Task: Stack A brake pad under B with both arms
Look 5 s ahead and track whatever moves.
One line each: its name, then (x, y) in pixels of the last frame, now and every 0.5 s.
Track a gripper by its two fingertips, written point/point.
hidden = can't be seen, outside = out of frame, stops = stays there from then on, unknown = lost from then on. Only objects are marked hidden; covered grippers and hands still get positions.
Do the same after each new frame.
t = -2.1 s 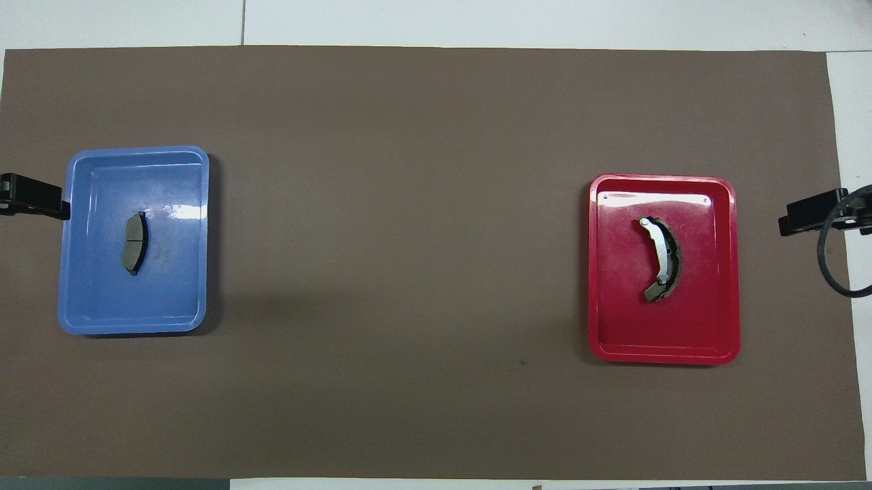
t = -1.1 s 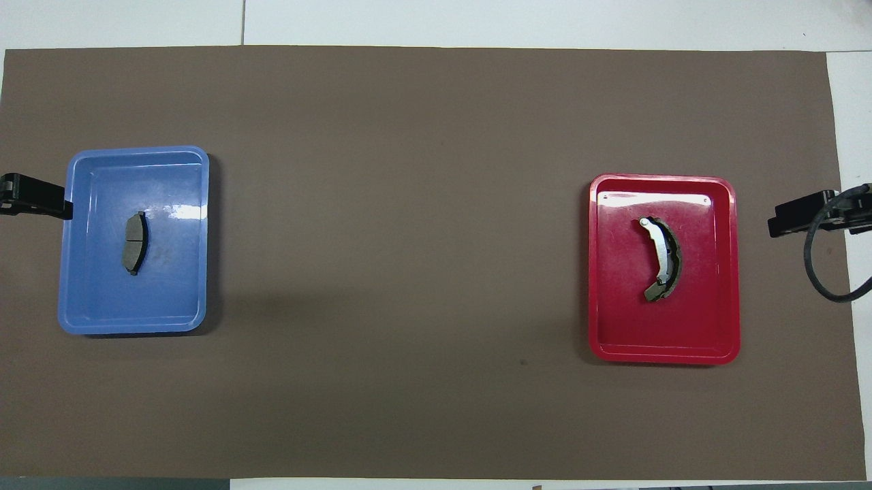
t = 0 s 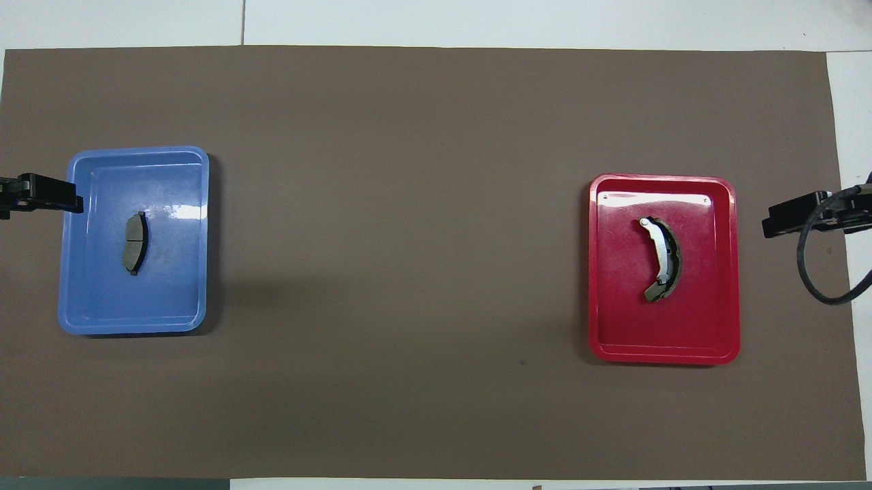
small dark brake pad: (135, 242) (135, 242) (135, 242) (135, 242) (133, 241) (136, 237) (199, 238) (327, 252) (378, 245) (386, 241) (386, 241)
robot's left gripper: (73, 203)/(3, 210) (109, 219)/(51, 222) (142, 224)/(92, 223) (144, 240)/(96, 238) (146, 245)/(116, 244) (131, 237)/(111, 236) (210, 232)/(188, 233) (342, 254)/(321, 256) (389, 242)/(369, 244) (404, 237)/(364, 240) (379, 216)/(331, 223)

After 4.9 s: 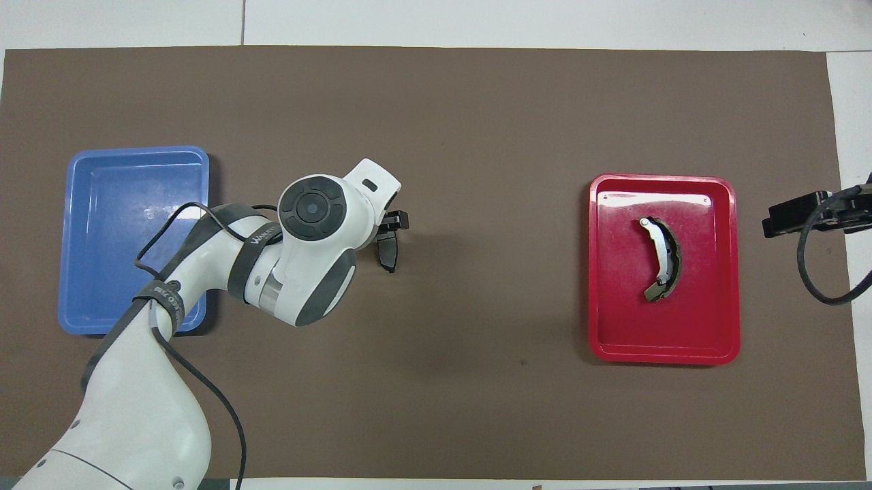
curved brake shoe: (662, 259) (662, 259) (662, 259) (662, 259) (663, 258) (666, 258) (620, 255) (509, 249) hidden hidden hidden
robot's left gripper: (387, 221)/(340, 228) (271, 195)/(217, 199) (141, 190)/(79, 194) (78, 201)/(7, 207) (74, 218)/(2, 223) stops
robot's right gripper: (845, 224)/(770, 228) (747, 235)/(688, 240) (688, 248)/(640, 253) (681, 250)/(641, 254) (679, 251)/(645, 254) (684, 253)/(658, 255) (676, 236)/(654, 240) (536, 234)/(511, 239) (431, 236)/(409, 242) (411, 232)/(390, 239) (402, 234)/(381, 240)

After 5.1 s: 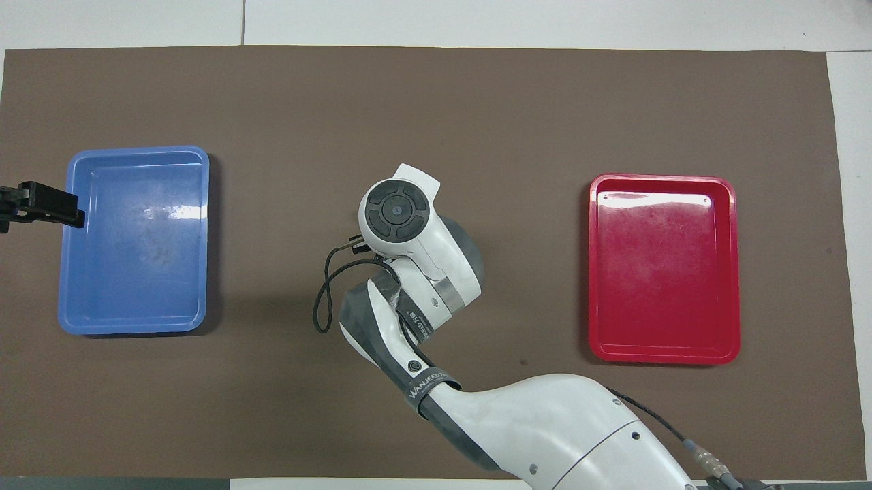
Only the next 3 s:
robot's right gripper: (401, 234)/(381, 240) (403, 231)/(376, 240) (437, 191)/(387, 203) (631, 163)/(569, 172) (827, 197)/(751, 196) outside/(808, 211) outside/(801, 198)

